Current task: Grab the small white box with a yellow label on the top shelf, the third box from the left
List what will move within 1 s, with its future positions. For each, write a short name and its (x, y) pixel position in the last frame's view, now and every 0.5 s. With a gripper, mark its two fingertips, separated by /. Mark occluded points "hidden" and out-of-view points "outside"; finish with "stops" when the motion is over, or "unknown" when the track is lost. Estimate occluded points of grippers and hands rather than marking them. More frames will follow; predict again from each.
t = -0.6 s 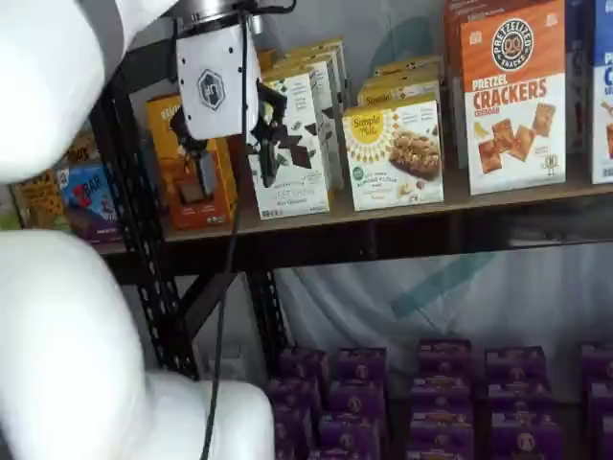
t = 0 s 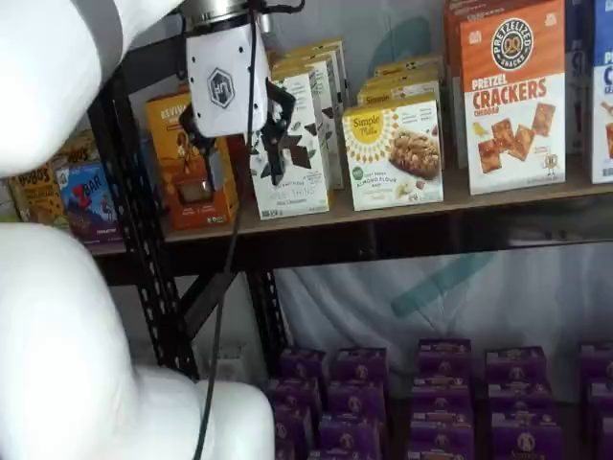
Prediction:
gripper: (220, 186)/(275, 182) (261, 171)/(314, 161) (292, 150)/(344, 141)

